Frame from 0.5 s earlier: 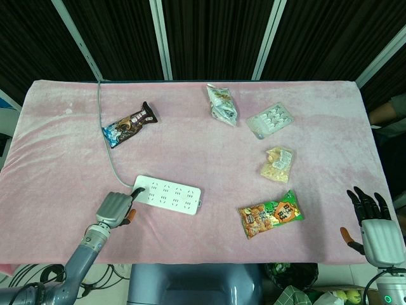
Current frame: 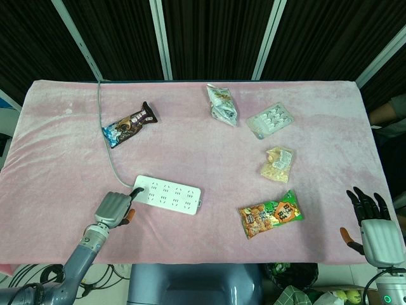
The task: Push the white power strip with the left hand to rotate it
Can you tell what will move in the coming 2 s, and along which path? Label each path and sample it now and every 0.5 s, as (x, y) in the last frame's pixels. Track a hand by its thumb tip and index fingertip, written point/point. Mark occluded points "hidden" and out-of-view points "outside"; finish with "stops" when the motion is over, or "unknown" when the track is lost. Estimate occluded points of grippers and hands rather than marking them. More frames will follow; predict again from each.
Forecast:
left hand: (134, 210)/(143, 189) (134, 209)/(143, 188) (134, 209)/(144, 188) (135, 206)/(144, 182) (136, 201)/(144, 174)

